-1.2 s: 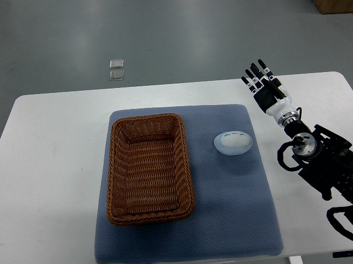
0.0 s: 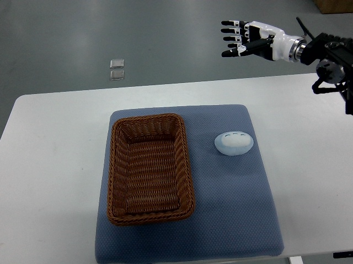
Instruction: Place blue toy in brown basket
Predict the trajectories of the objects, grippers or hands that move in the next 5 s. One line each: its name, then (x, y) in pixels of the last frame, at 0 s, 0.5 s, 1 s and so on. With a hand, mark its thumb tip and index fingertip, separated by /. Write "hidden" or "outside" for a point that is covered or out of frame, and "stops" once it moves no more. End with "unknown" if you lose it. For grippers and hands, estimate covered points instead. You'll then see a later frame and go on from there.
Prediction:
light blue oval plush toy: (233, 143) (233, 143) (233, 143) (233, 143) (234, 139) (234, 133) (212, 136) (175, 145) (138, 154) (144, 155) (144, 159)
black and white robot hand: (222, 54)/(222, 23) (238, 88)/(216, 54) (239, 126)/(209, 95) (233, 148)/(207, 117) (233, 149)/(213, 122) (233, 139)/(222, 120) (211, 141)/(202, 124) (174, 150)/(164, 133) (137, 160)/(126, 141) (142, 156)/(128, 133) (142, 152)/(122, 122)

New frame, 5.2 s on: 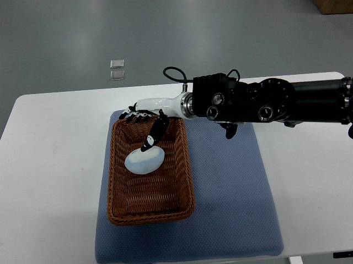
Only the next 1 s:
black and white robot hand: (142, 150)/(120, 118) (174, 84)/(175, 57) (208, 58)/(217, 44)

